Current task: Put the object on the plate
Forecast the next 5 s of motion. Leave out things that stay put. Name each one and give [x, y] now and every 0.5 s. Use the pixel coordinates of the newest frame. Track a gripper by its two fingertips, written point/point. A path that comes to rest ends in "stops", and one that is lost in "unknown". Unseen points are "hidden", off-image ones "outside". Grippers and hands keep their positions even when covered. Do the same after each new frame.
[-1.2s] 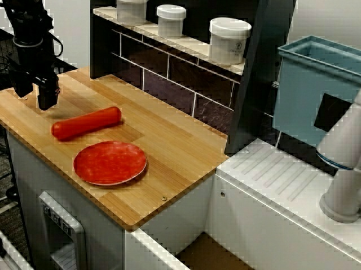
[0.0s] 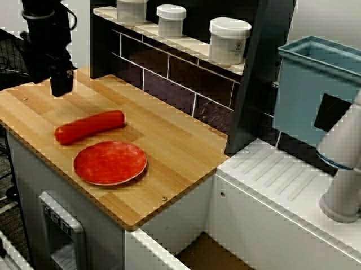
red sausage: [90, 127] [87, 125] [88, 126] [87, 126] [81, 111] [77, 99] [85, 118] [93, 137] [101, 156] stops
black gripper: [39, 81]/[61, 94] [58, 101]/[80, 114] [68, 117]/[90, 132] [69, 126]/[86, 138] [62, 112]/[78, 124] [56, 102]/[73, 114] [65, 120]/[83, 134] [74, 139]/[92, 155] [83, 158]/[102, 175] [80, 149]/[100, 168] [72, 131]/[93, 150]

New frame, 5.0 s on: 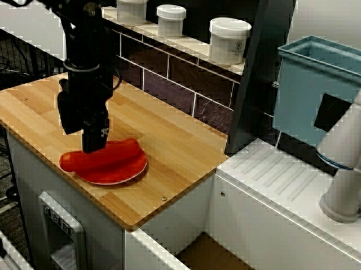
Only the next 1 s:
black gripper: [72, 131]/[93, 150] [68, 120]/[89, 138] [67, 118]/[87, 136]

